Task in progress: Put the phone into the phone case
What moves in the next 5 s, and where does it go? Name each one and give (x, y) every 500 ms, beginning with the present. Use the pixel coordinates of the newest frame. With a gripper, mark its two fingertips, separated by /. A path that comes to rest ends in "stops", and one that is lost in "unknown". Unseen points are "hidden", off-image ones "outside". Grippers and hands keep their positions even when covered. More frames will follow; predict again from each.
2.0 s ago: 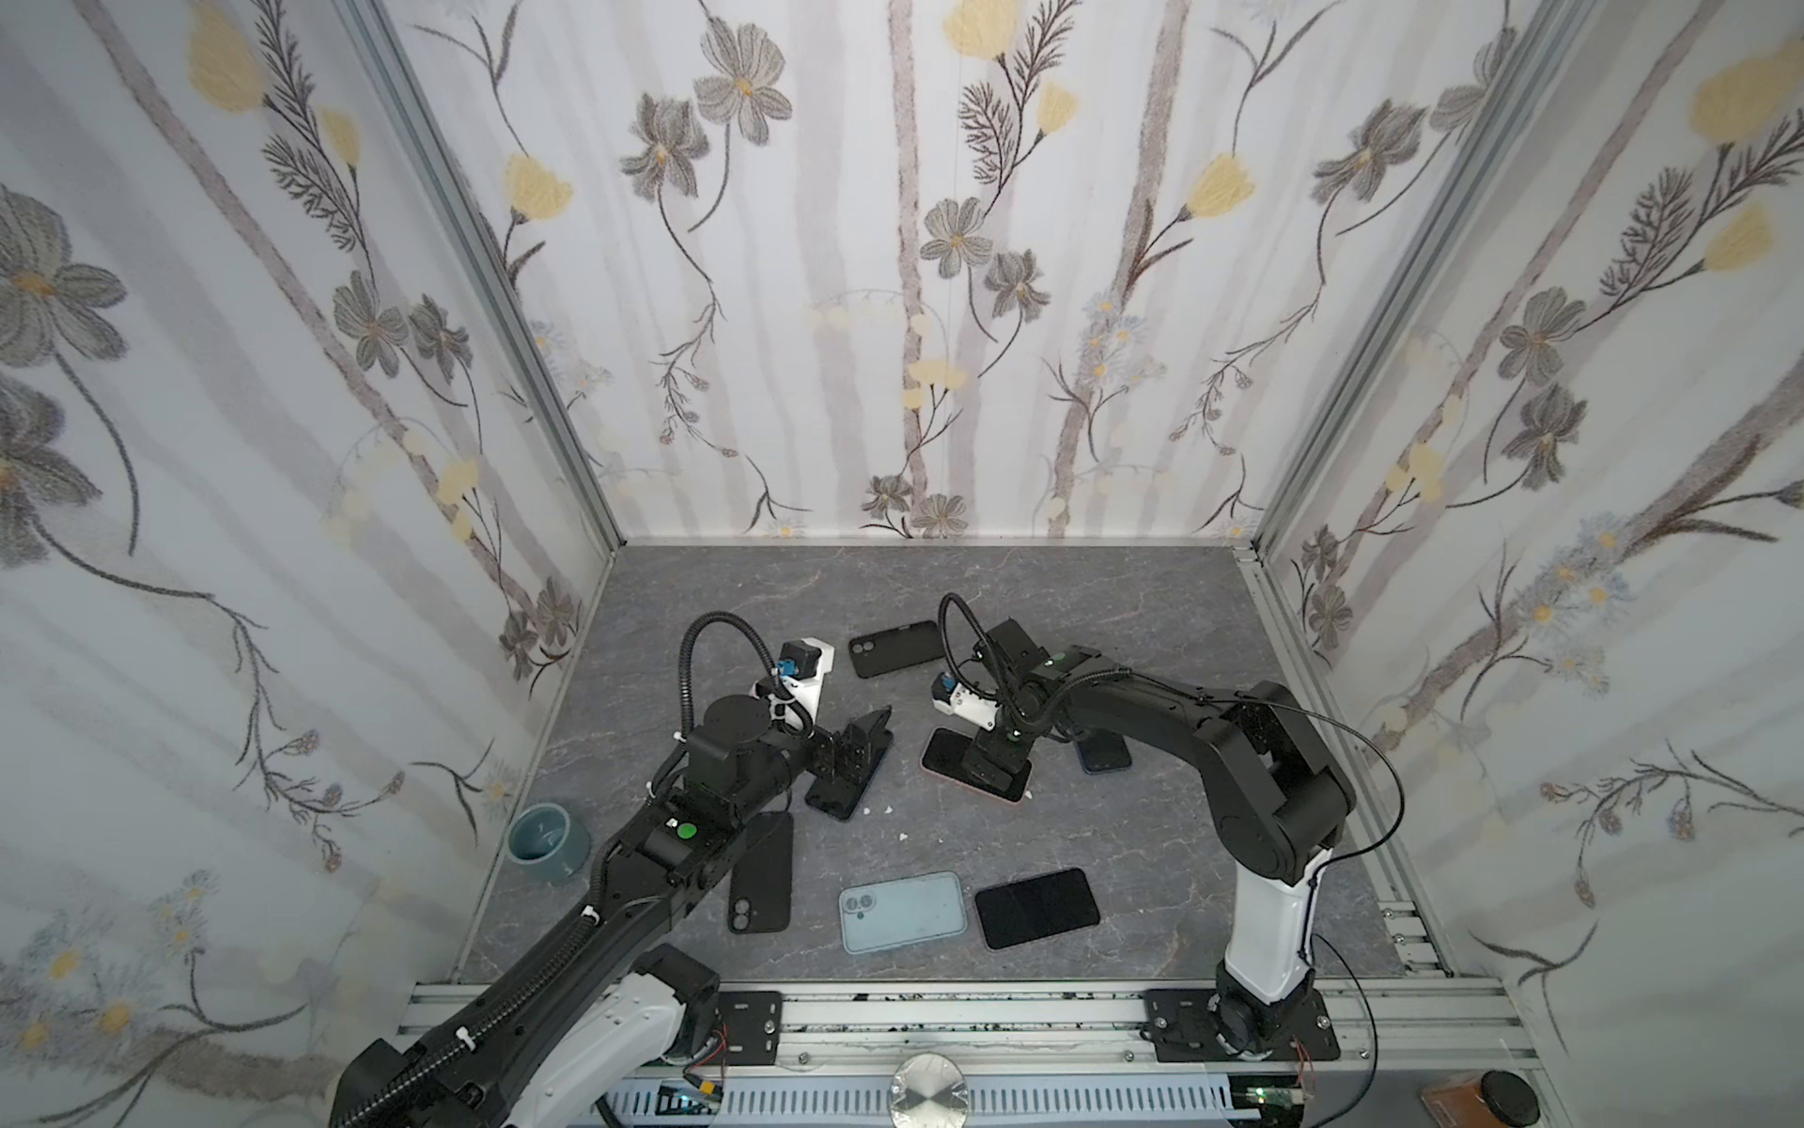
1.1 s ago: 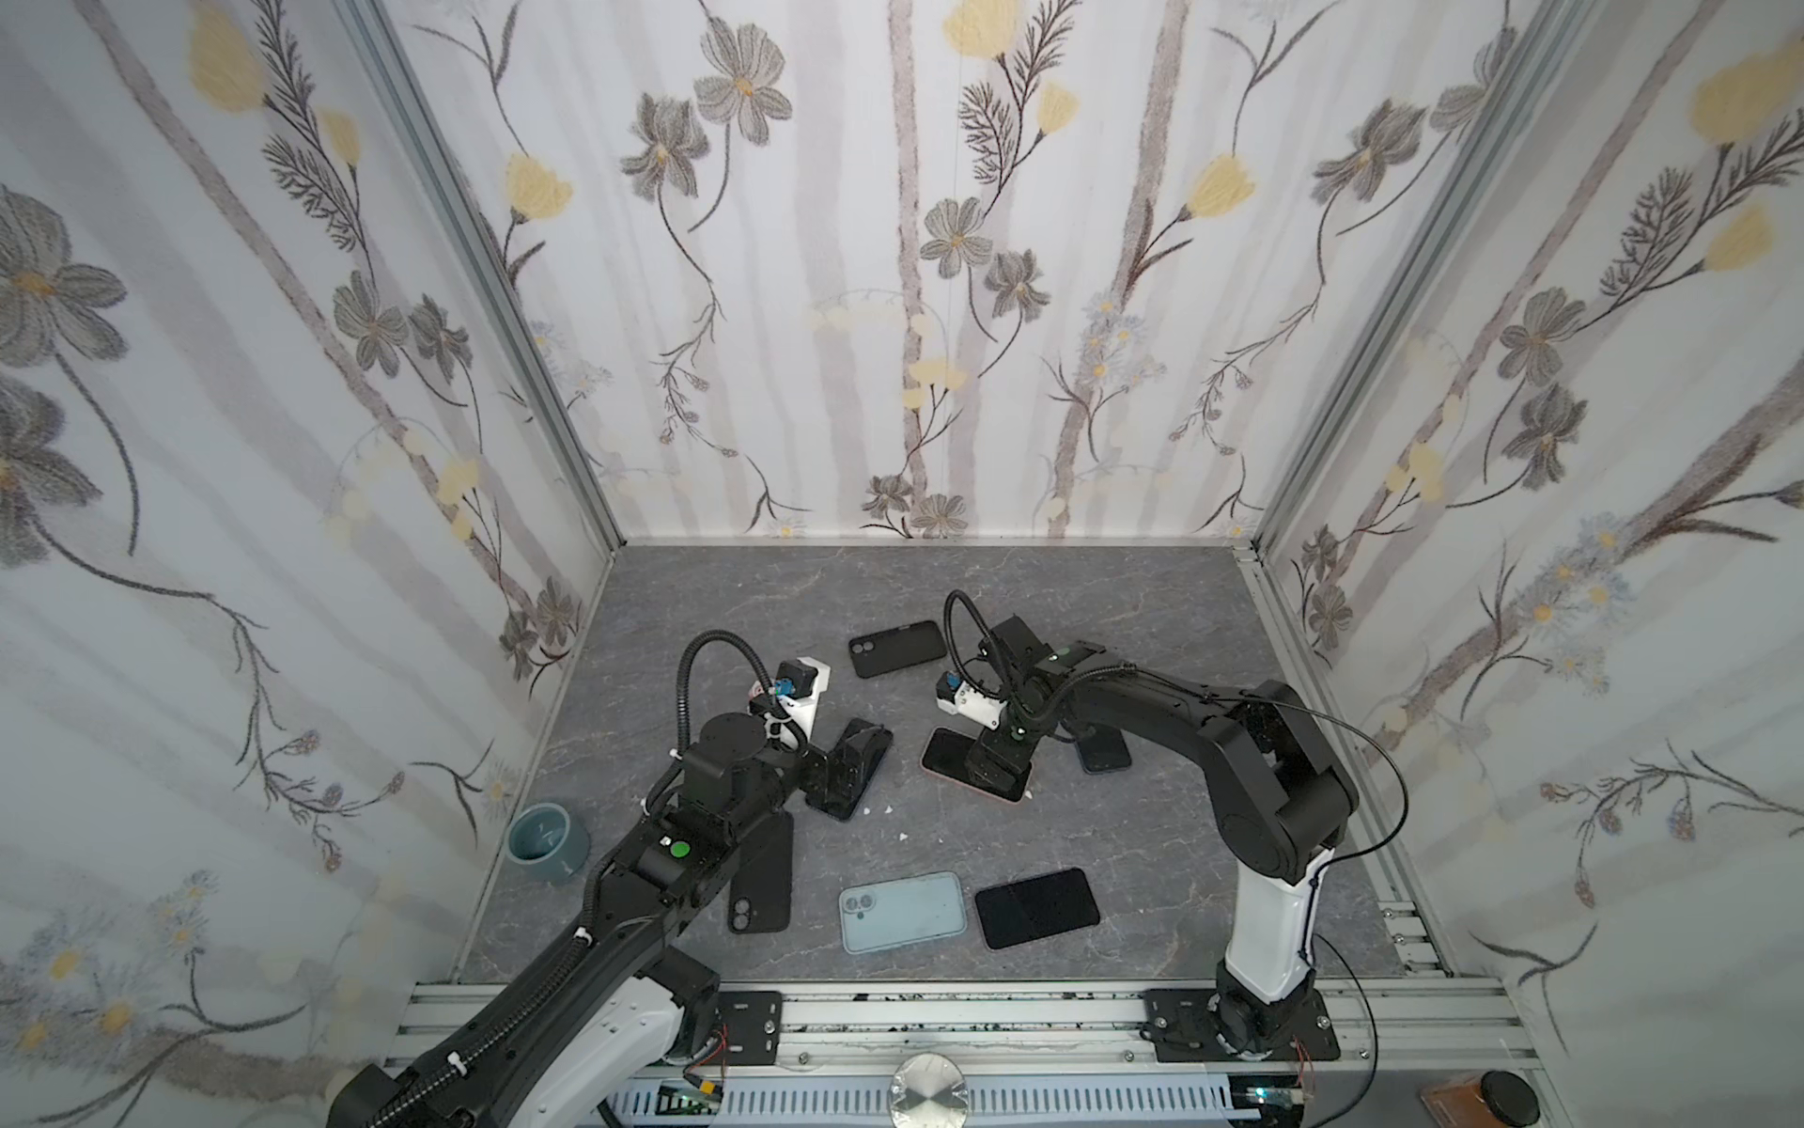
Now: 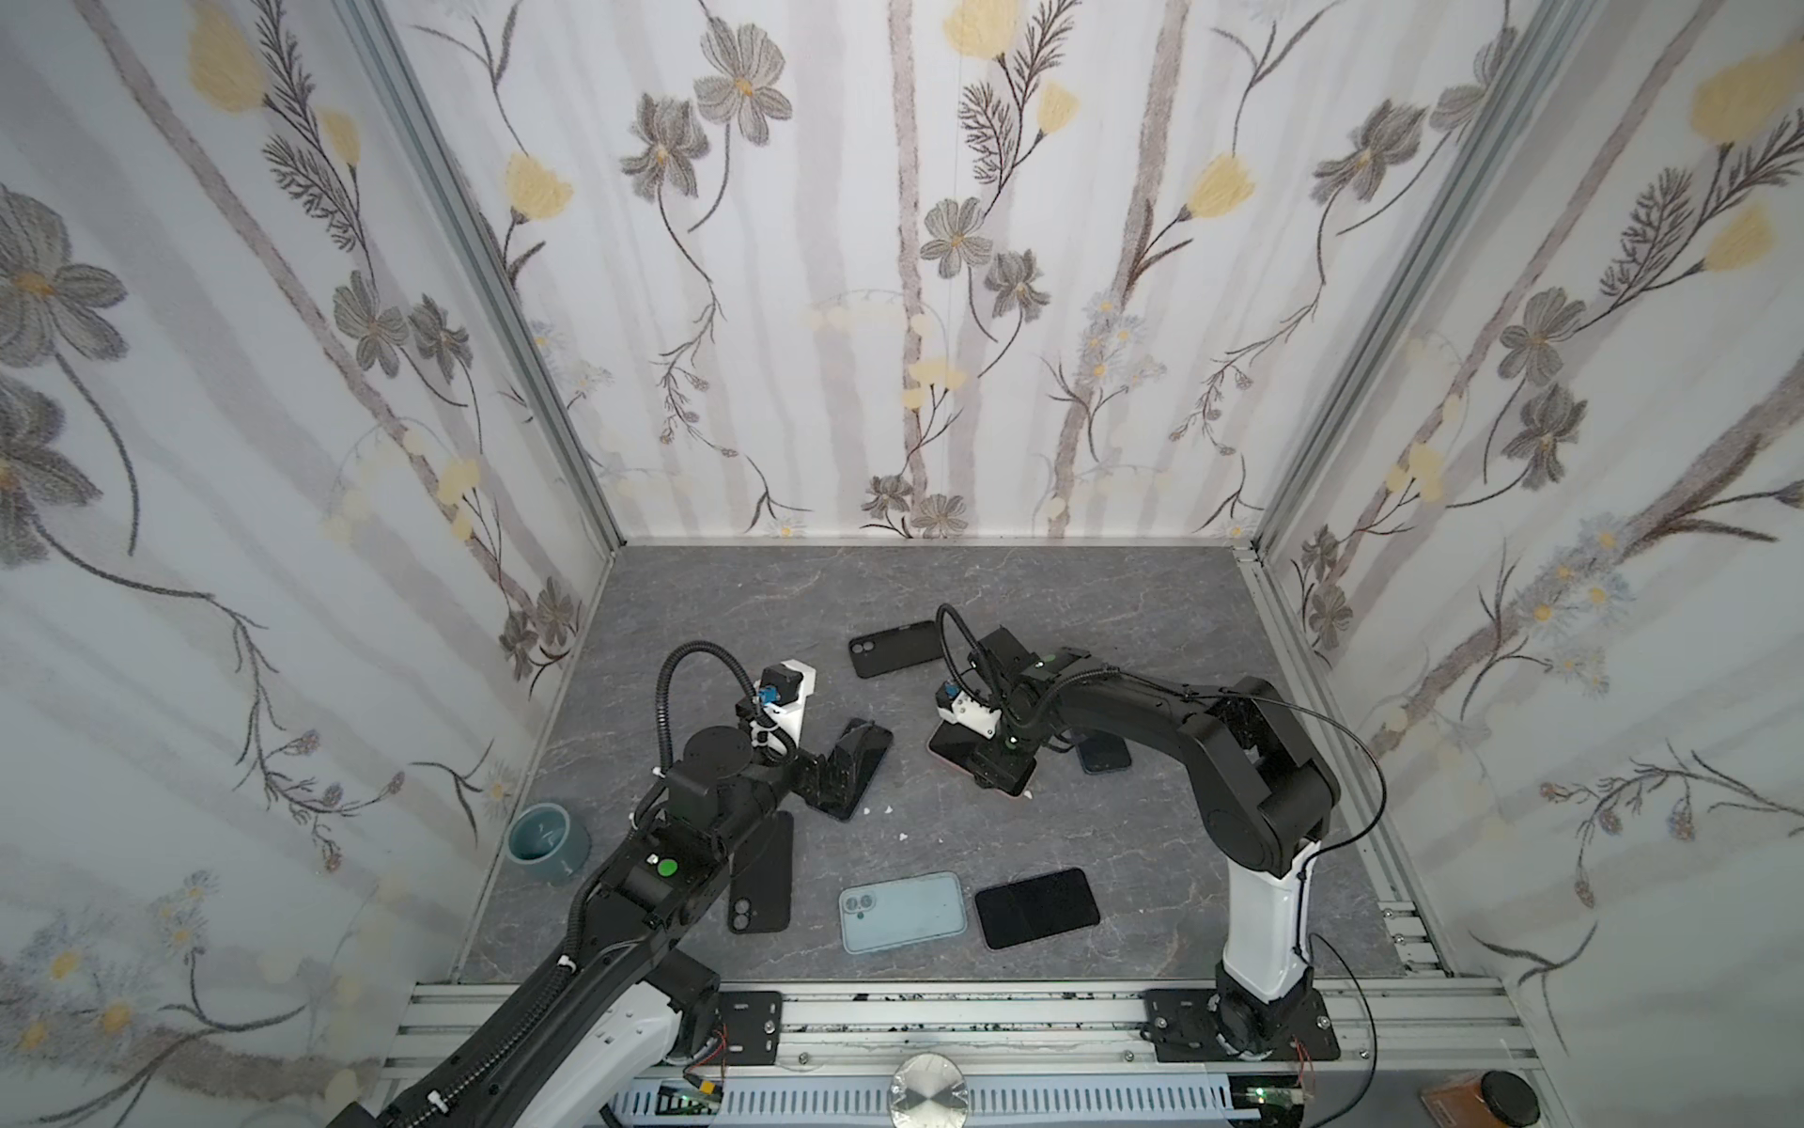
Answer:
phone in pink case: (984, 756) (998, 691) (1012, 634) (1020, 618) stops
left gripper: (868, 725)/(857, 764) (868, 716)/(857, 761) (868, 713)/(854, 759) (865, 711)/(854, 759) (868, 711)/(859, 756) (891, 688)/(885, 738) (977, 674)/(967, 719) (1077, 663)/(1063, 702) (1064, 676)/(1051, 719) (1051, 688)/(1040, 736) (1045, 691)/(1034, 742)
right gripper: (978, 781)/(1001, 742) (984, 711)/(1020, 688) (989, 651)/(1034, 637) (995, 632)/(1043, 623) (993, 620)/(1045, 611) (1031, 609)/(1041, 578) (1081, 666)/(1085, 629) (1133, 742)/(1142, 702) (1102, 734)/(1129, 707) (1072, 726)/(1116, 712) (1059, 725)/(1113, 713)

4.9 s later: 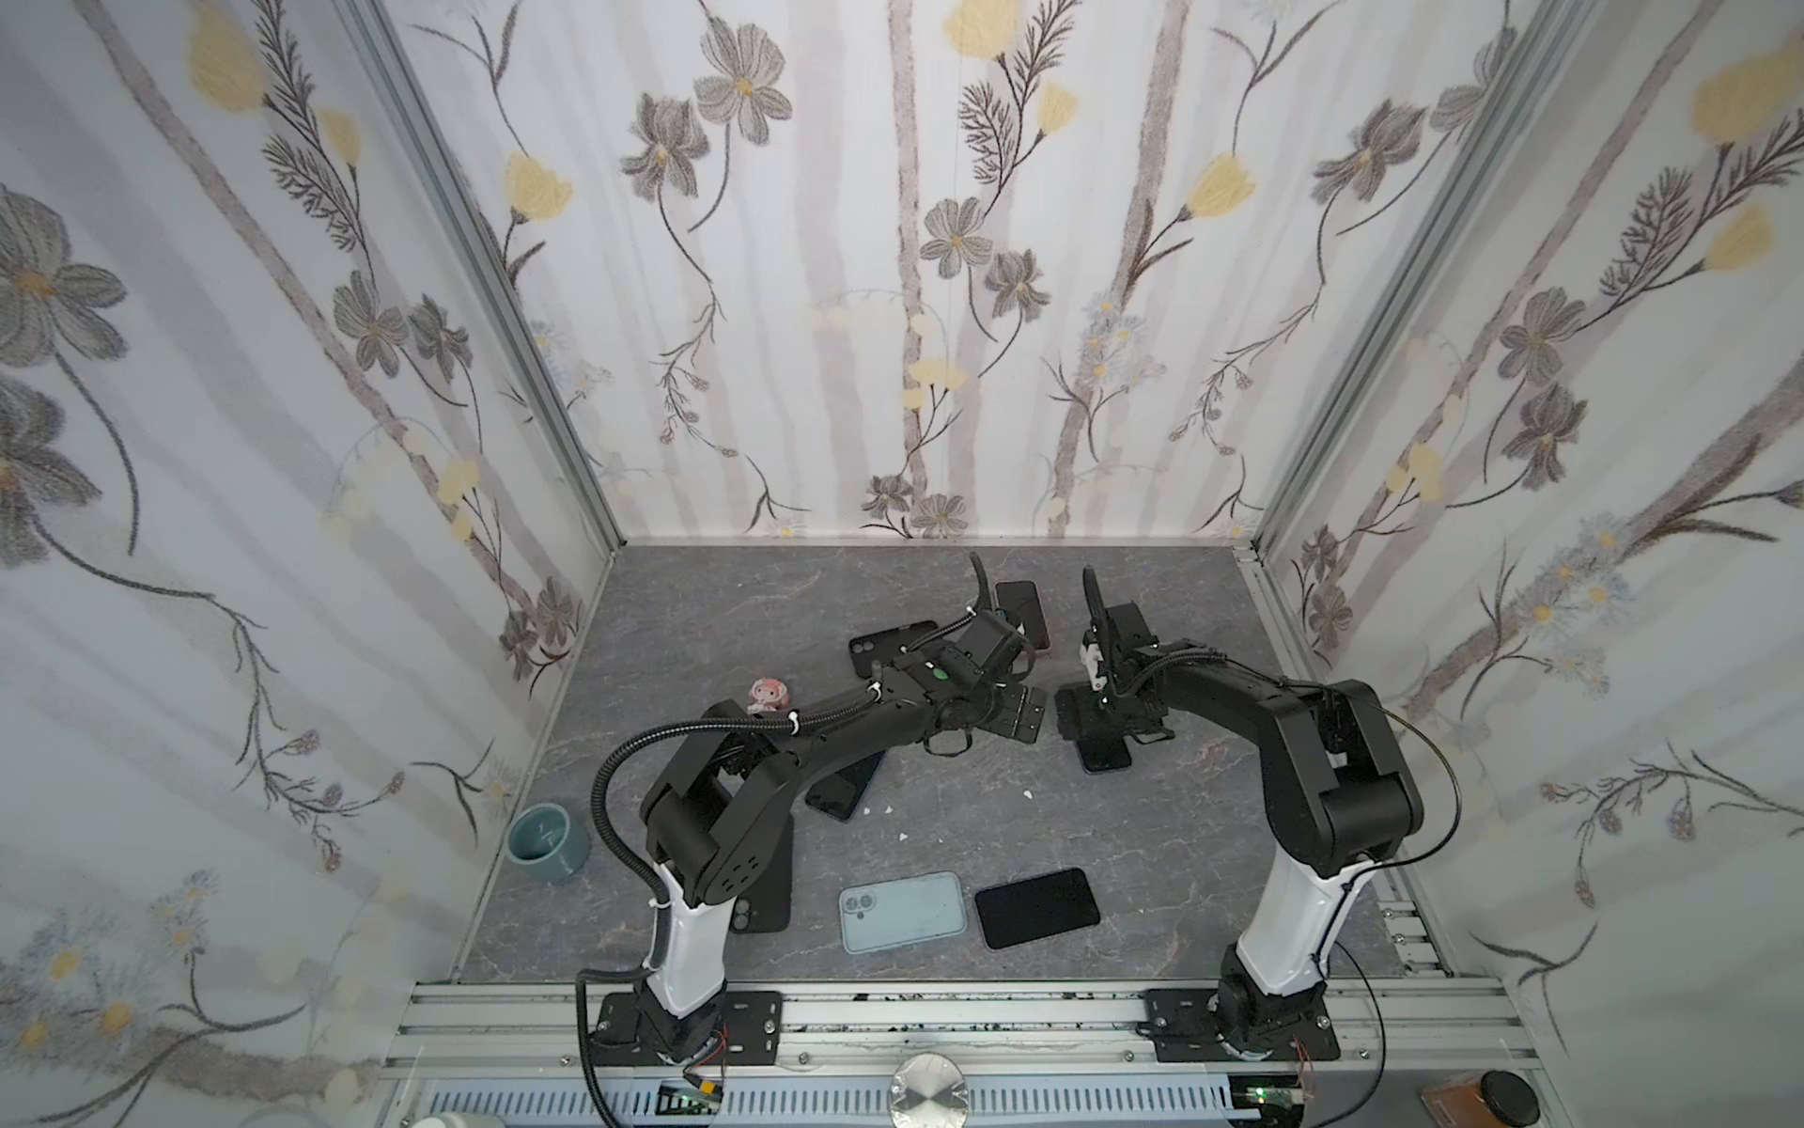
blue-edged dark phone: (1094, 725) (1094, 725) (1094, 725) (1094, 726) (1094, 727) (1094, 731) (1088, 738) (1060, 706) (1017, 679) (1006, 666) (1000, 672)
left gripper: (1046, 691)/(1034, 742) (1043, 691)/(1032, 742) (1034, 691)/(1026, 742) (1025, 683)/(1017, 734) (1015, 676)/(1009, 726) (1005, 665)/(1000, 716) (999, 646)/(997, 696) (1006, 619)/(1006, 667) (995, 593)/(995, 647) (989, 605)/(986, 658) (984, 619)/(981, 663)
right gripper: (1060, 725)/(1113, 713) (1057, 725)/(1113, 713) (1060, 728)/(1113, 716) (1063, 729)/(1115, 717) (1066, 730)/(1116, 718) (1068, 734)/(1116, 722) (1063, 743)/(1111, 731) (1038, 721)/(1086, 704) (1008, 713)/(1051, 688) (995, 706)/(1042, 680) (988, 712)/(1036, 686)

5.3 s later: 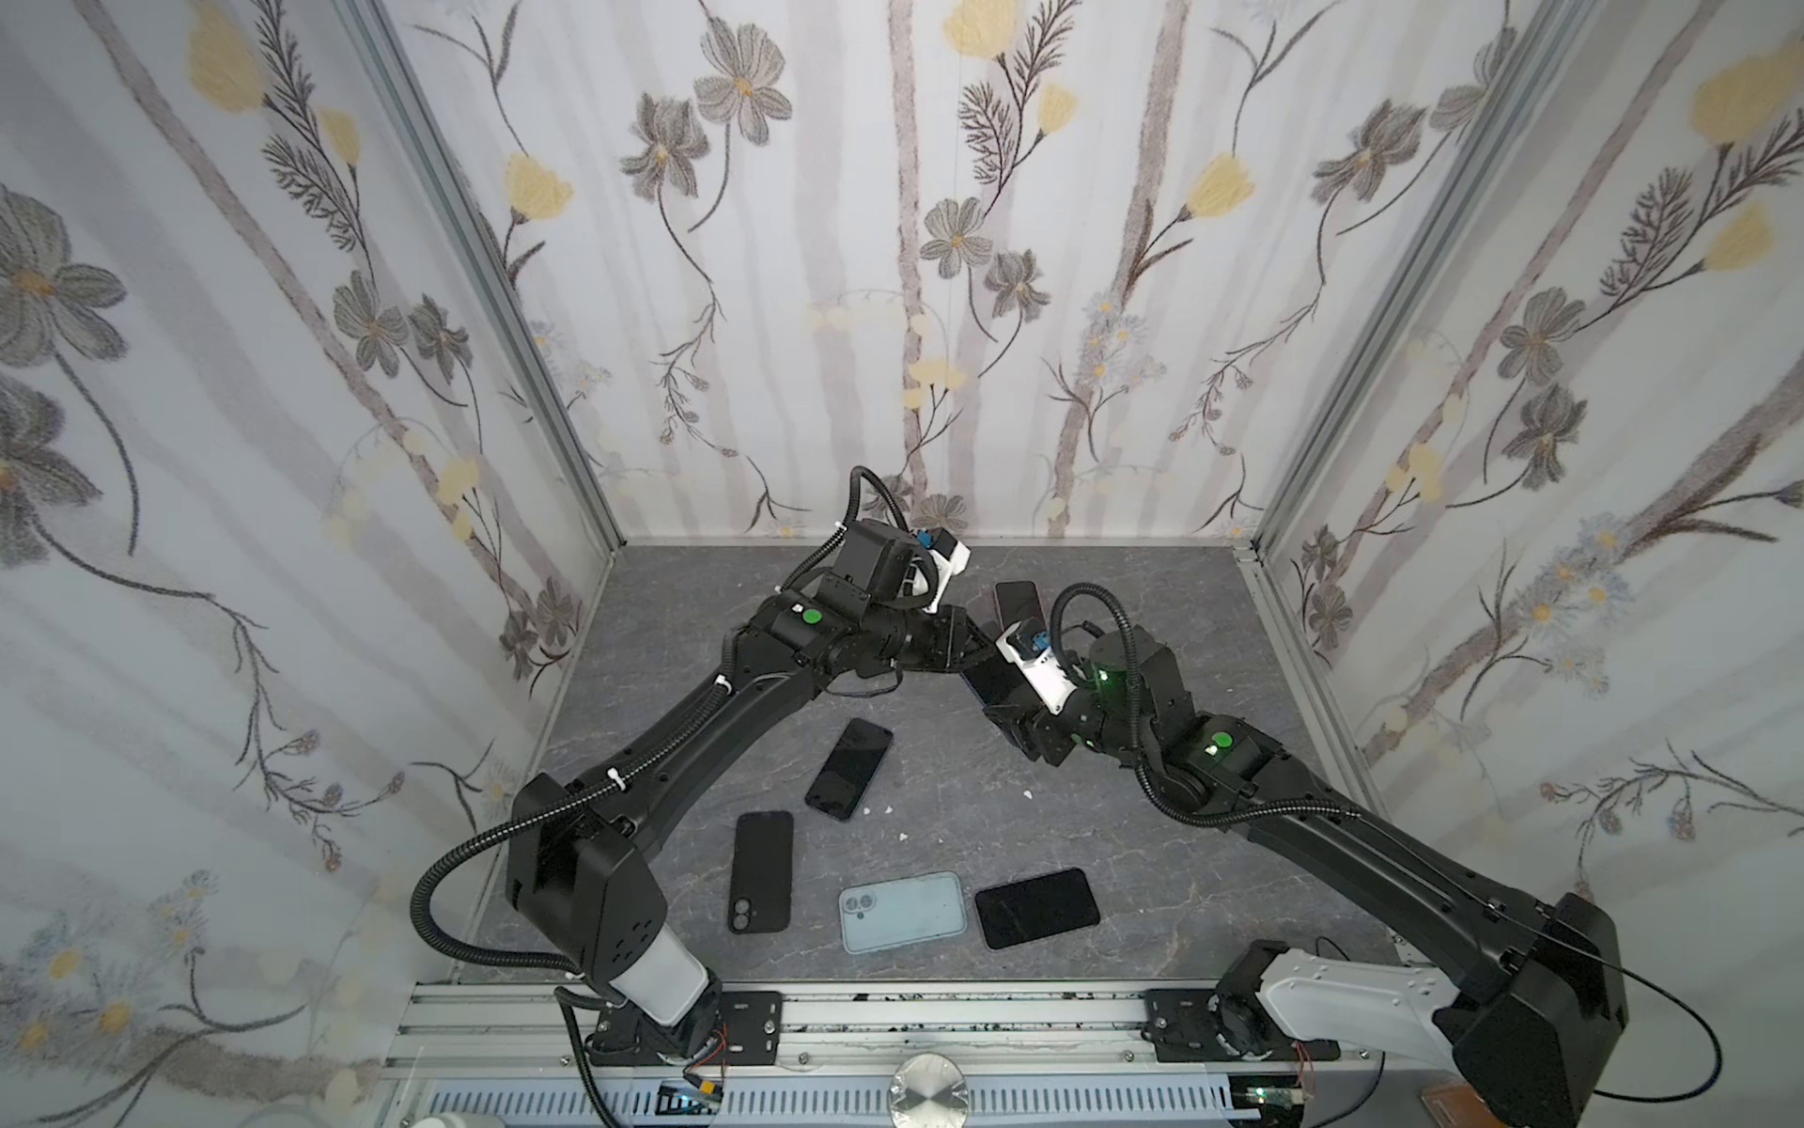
blue-edged dark phone: (998, 674) (995, 674) (948, 624) (907, 579) (891, 558) (888, 550) (913, 557) (929, 562) stops
left gripper: (981, 626)/(978, 660) (978, 632)/(975, 651) (922, 597)/(919, 619) (872, 566)/(870, 588) (848, 553)/(851, 570) (843, 550)/(846, 564) (859, 553)/(863, 566) (869, 556)/(875, 567) stops
right gripper: (987, 713)/(1034, 688) (984, 713)/(1034, 688) (982, 666)/(1041, 629) (990, 615)/(1051, 569) (1032, 547)/(1071, 513) (987, 575)/(1001, 544) (965, 577)/(978, 557) stops

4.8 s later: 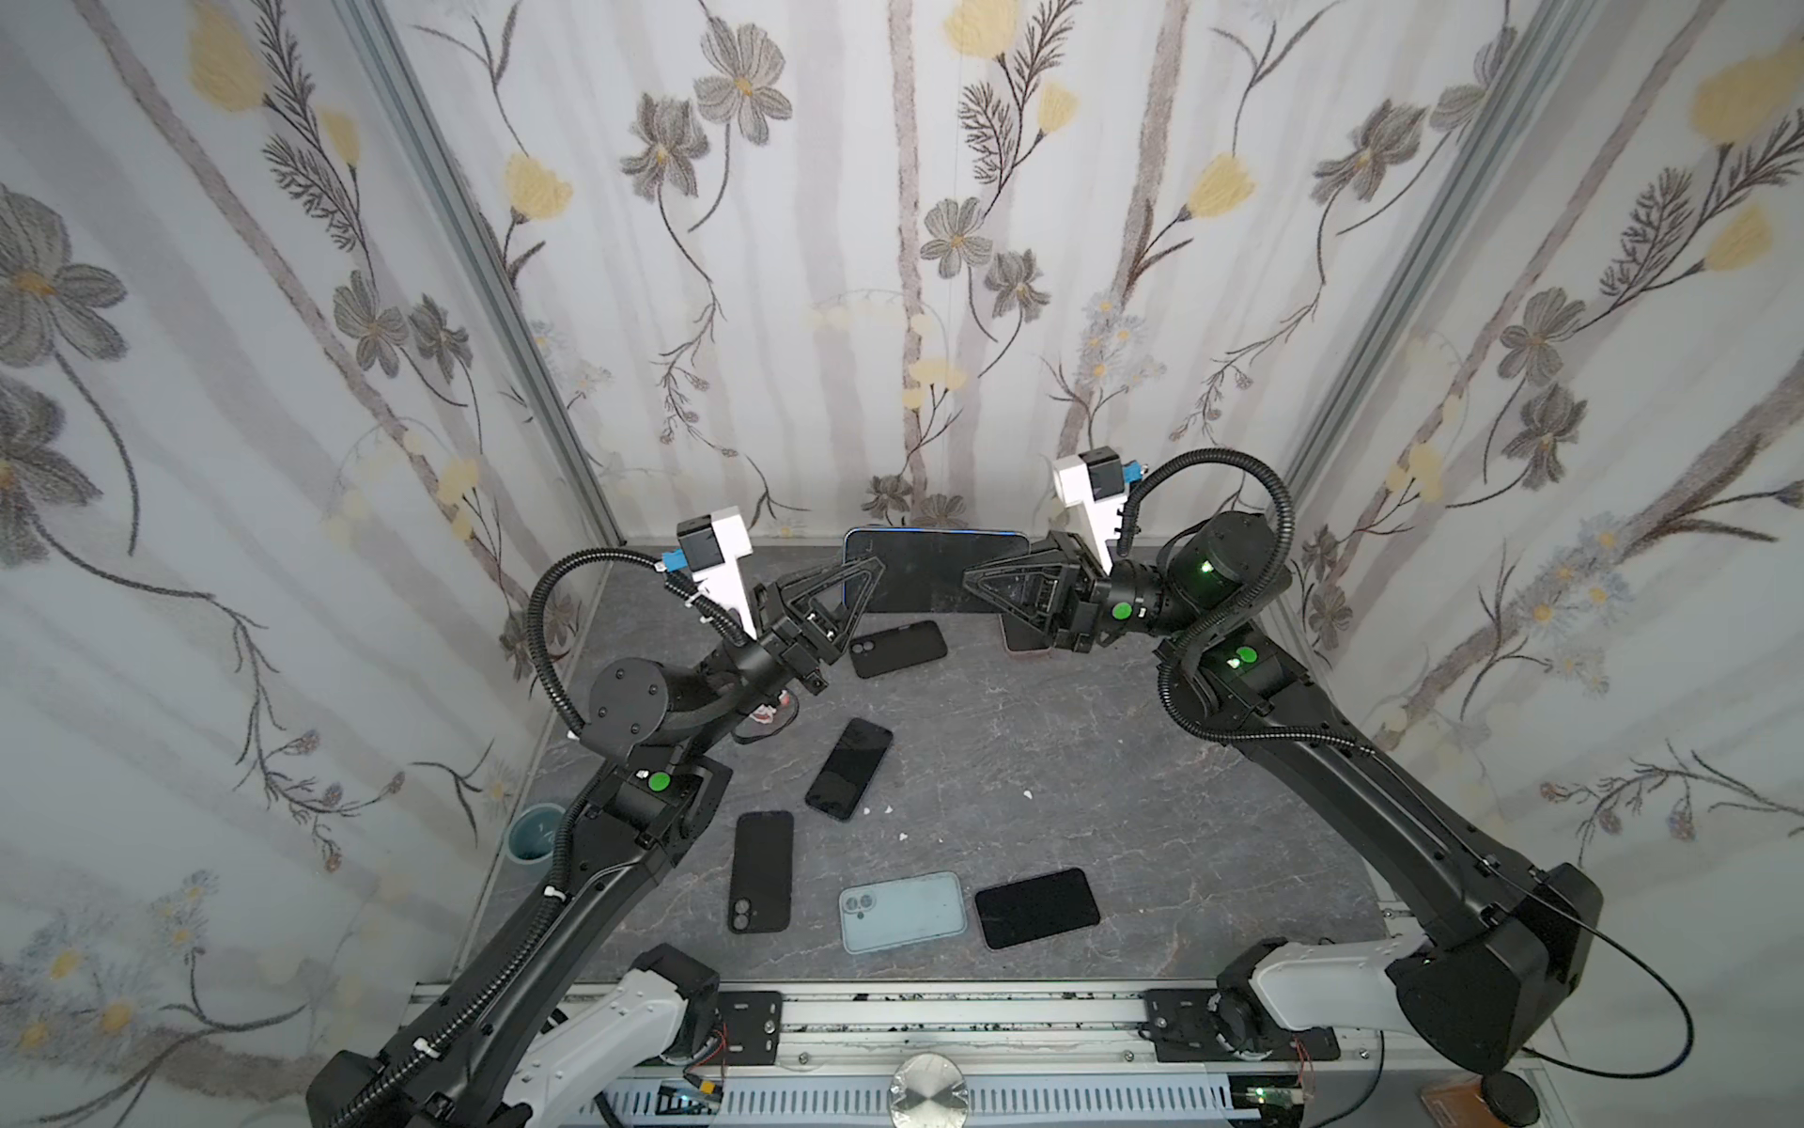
blue-edged dark phone: (936, 570) (974, 554) (1039, 538) (1070, 571) (1079, 576) (1092, 578) (1096, 578) (1079, 626) (1034, 694) (992, 730) (989, 739)
black phone case: (896, 649) (896, 649) (896, 649) (898, 649) (911, 657) (955, 701) (989, 756) stops
left gripper: (879, 558)/(882, 570) (872, 544)/(877, 572) (872, 536)/(877, 587) (927, 600)/(928, 641) (969, 638)/(965, 678) (1020, 683)/(1012, 726) (1060, 733)/(1054, 778) (987, 712)/(987, 759) (939, 705)/(947, 753) (936, 711)/(944, 753) (939, 722)/(944, 761)
right gripper: (961, 584)/(973, 570) (998, 570)/(1009, 556) (1061, 557)/(1069, 543) (1090, 588)/(1098, 574) (1099, 593)/(1108, 579) (1111, 595)/(1119, 581) (1113, 595)/(1122, 581) (1090, 639)/(1095, 623) (1043, 694)/(1043, 677) (1018, 722)/(1012, 705) (1018, 728)/(1012, 711)

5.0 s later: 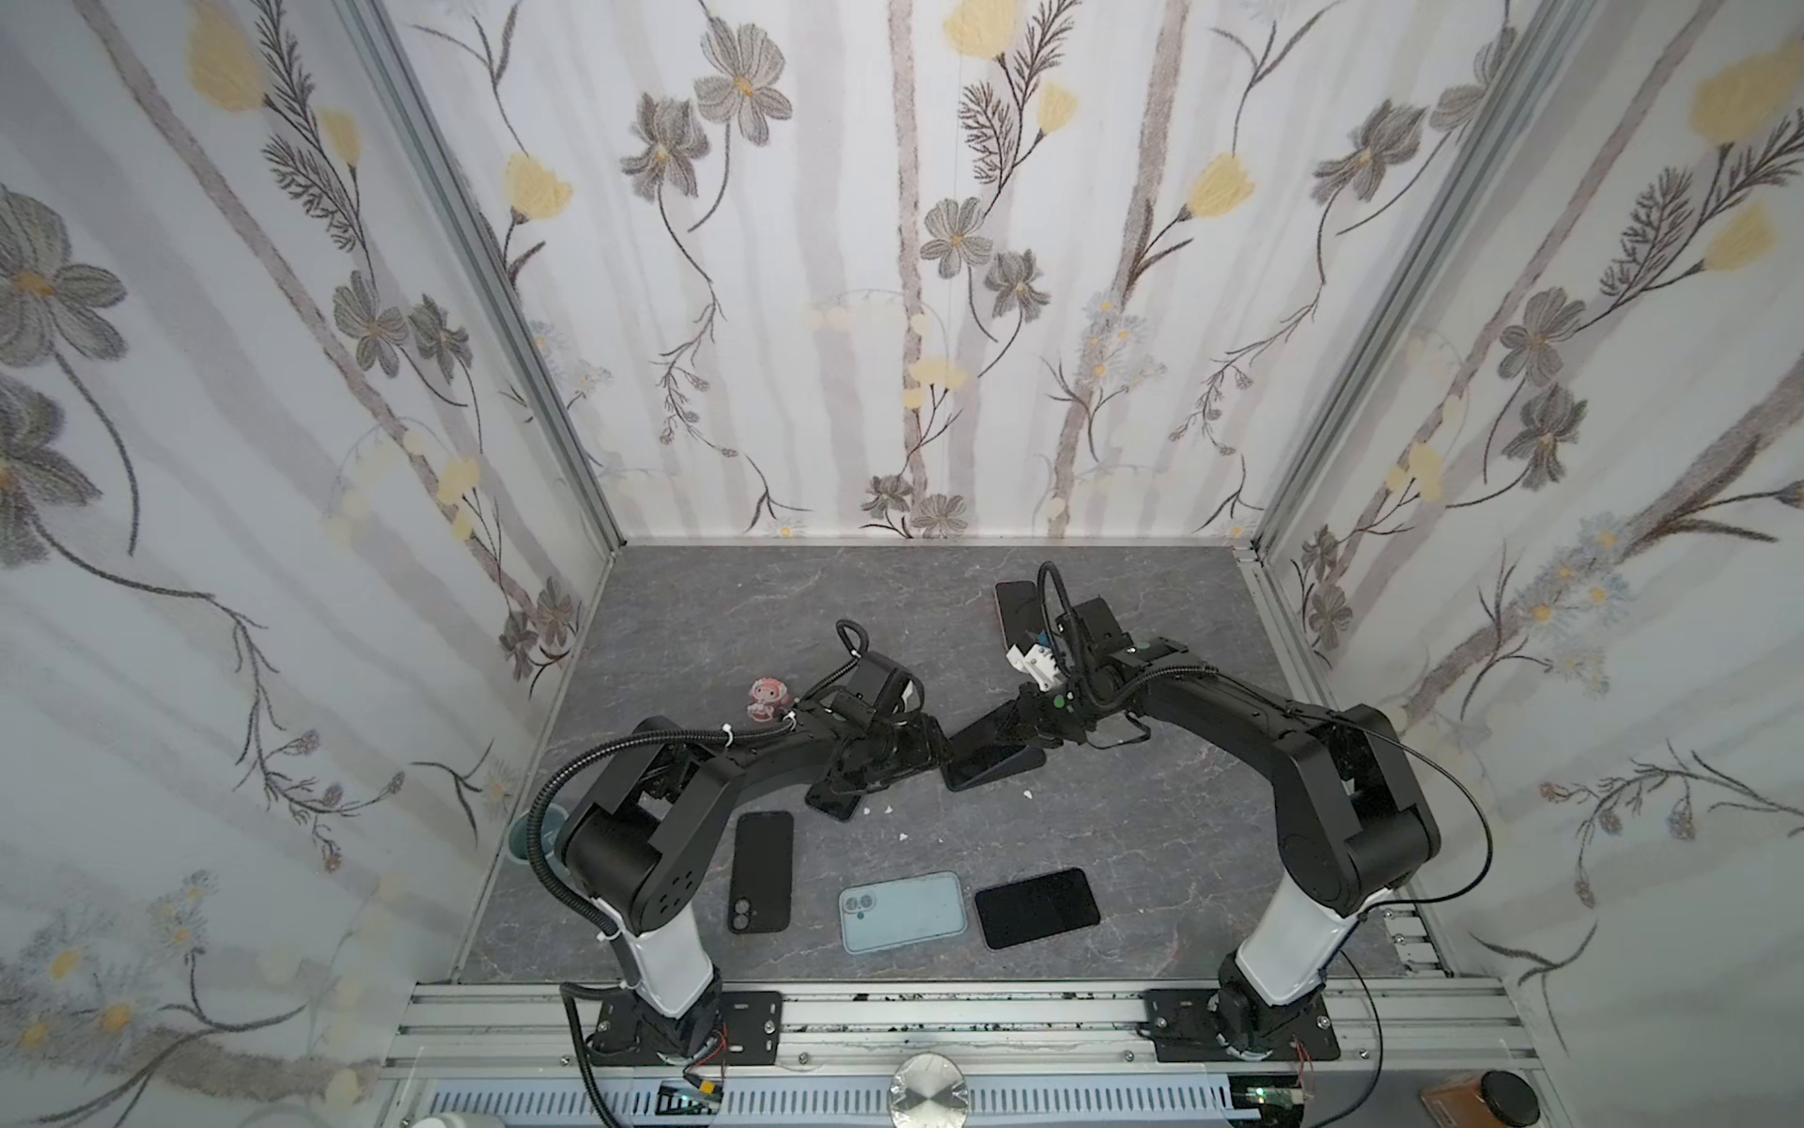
right gripper: (1018, 728)/(1012, 711) (1018, 739)/(1012, 722) (1018, 744)/(1012, 728) (1018, 750)/(1012, 730) (1012, 745)/(1012, 720) (1029, 747)/(1027, 721) (1034, 766)/(1034, 732) stops

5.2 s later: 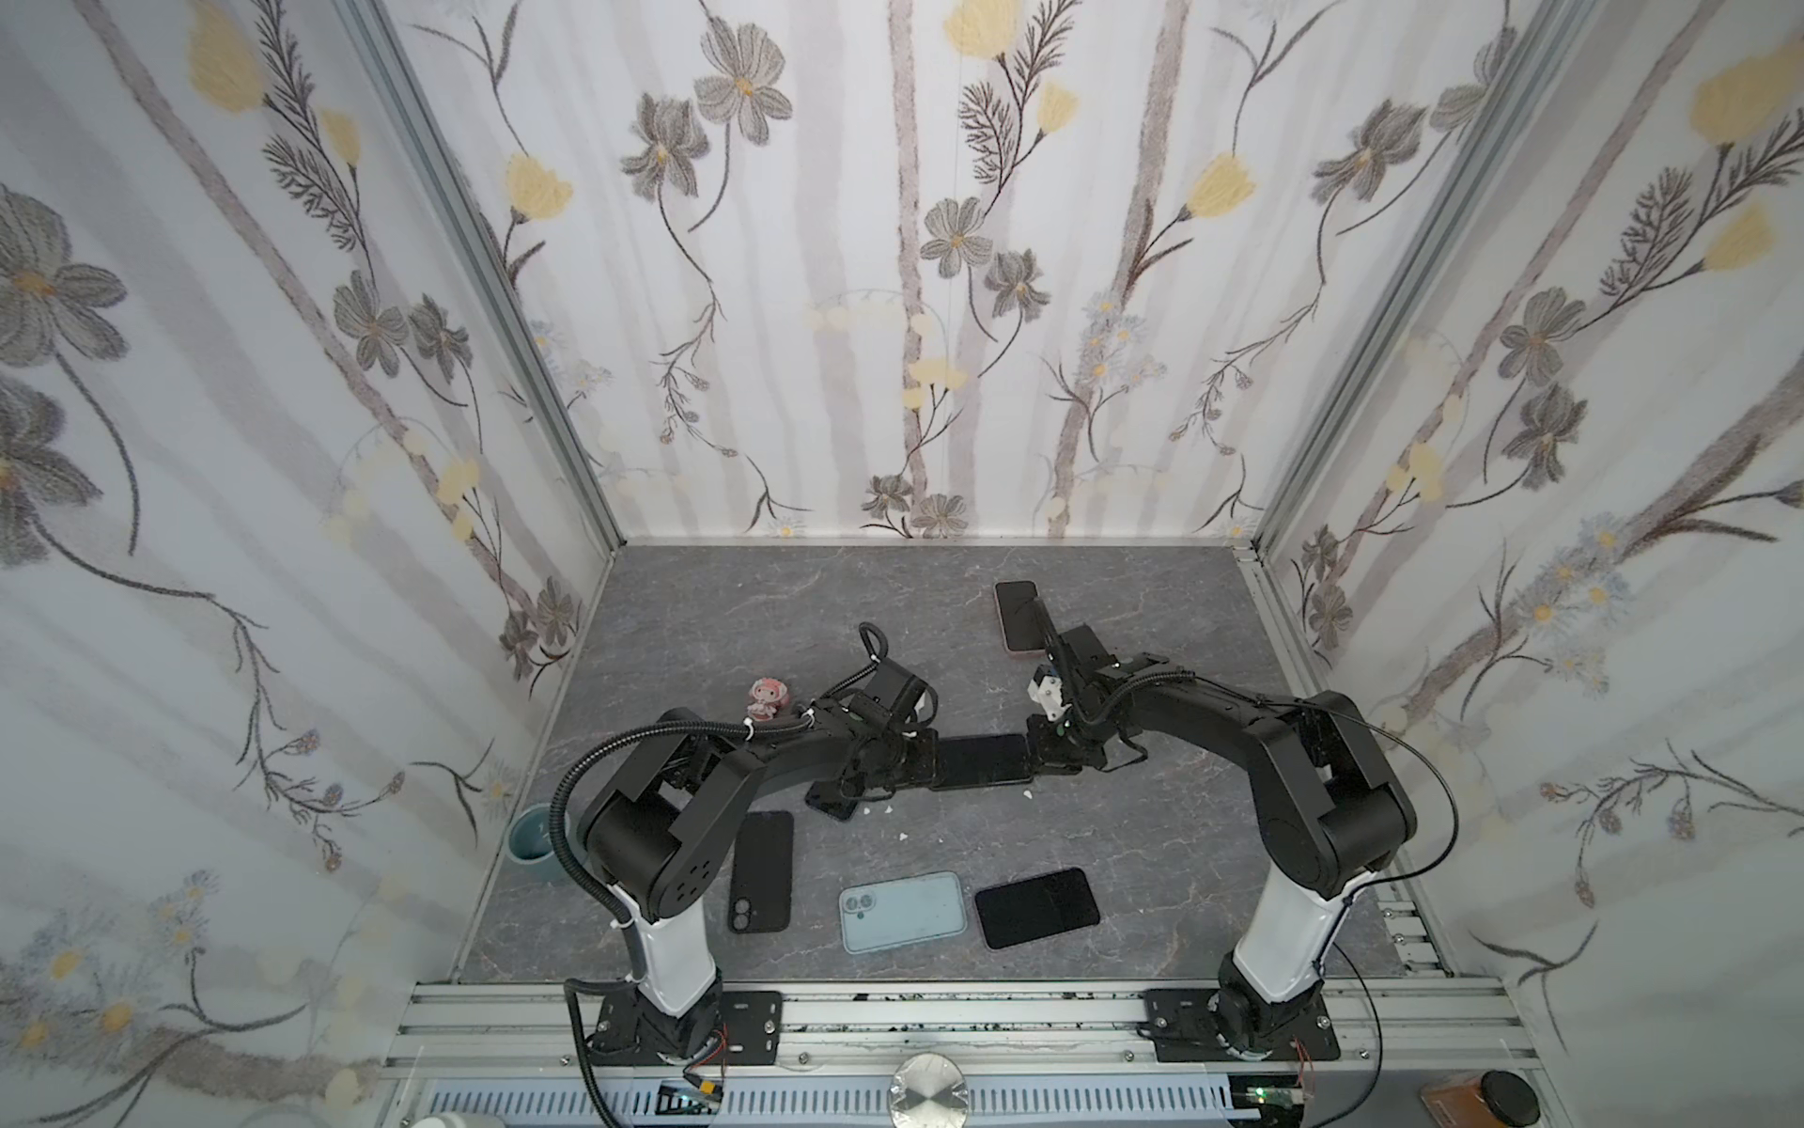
right gripper: (1029, 773)/(1026, 736) (1034, 767)/(1030, 729) (1037, 769)/(1032, 729) (1036, 767)/(1030, 727) (1034, 763)/(1027, 723) (1034, 764)/(1026, 725) (1034, 764)/(1026, 725) (1031, 753)/(1022, 712) (1024, 740)/(1015, 696) stops

